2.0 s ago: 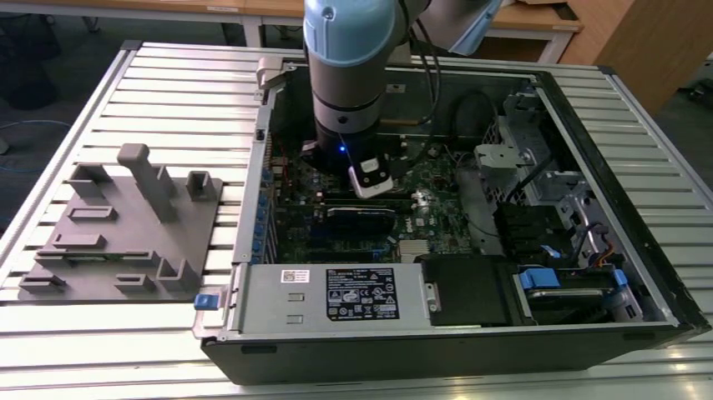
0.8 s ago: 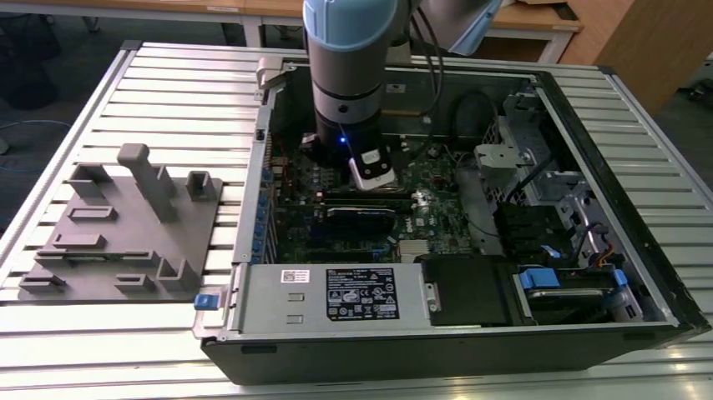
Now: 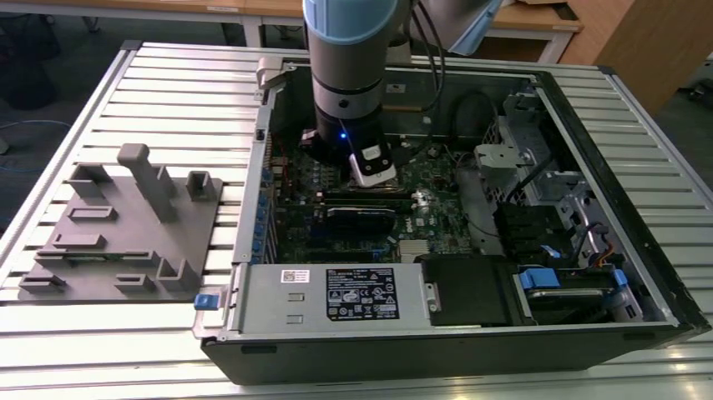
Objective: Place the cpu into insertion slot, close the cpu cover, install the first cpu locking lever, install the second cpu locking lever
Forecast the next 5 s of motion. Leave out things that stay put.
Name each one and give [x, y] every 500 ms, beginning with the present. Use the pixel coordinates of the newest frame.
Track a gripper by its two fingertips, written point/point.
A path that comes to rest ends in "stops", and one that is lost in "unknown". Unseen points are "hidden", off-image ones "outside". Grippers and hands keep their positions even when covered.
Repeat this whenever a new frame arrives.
gripper: [349, 183]/[348, 183] [348, 180]/[348, 180] [348, 176]/[348, 176] [349, 174]/[349, 174] [352, 175]/[352, 175] [356, 176]/[356, 176] [365, 175]/[365, 175] [371, 174]/[370, 174] stops

